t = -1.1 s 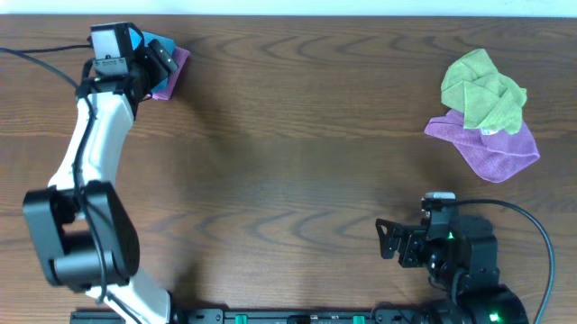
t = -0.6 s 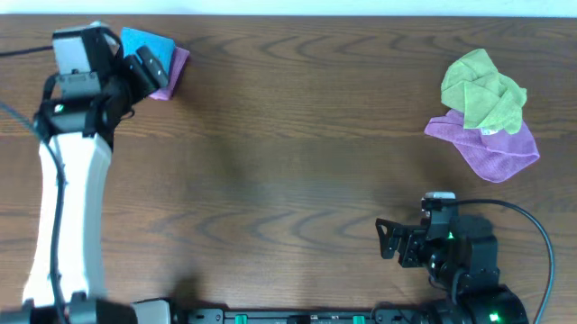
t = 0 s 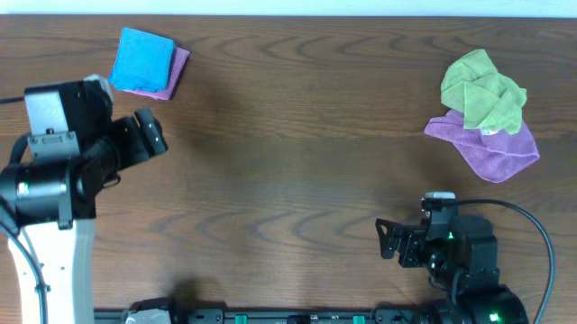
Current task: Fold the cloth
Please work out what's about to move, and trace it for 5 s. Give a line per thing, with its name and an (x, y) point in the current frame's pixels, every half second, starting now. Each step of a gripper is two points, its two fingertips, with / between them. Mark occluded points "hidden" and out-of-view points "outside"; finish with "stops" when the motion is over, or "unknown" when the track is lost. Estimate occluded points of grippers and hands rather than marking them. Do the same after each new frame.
robot's left gripper: (109, 140)/(158, 122) (112, 165)/(162, 151) (137, 206)/(183, 201) (146, 223)/(190, 220) (142, 234)/(187, 230) stops
robot's right gripper: (378, 222)/(419, 223) (378, 222)/(419, 222) (378, 222)/(419, 223) (378, 222)/(419, 223) (378, 222)/(419, 223) (378, 222)/(419, 223) (378, 222)/(419, 223) (378, 222)/(419, 223) (389, 226)/(434, 224) (401, 230)/(447, 229) (405, 229)/(452, 230)

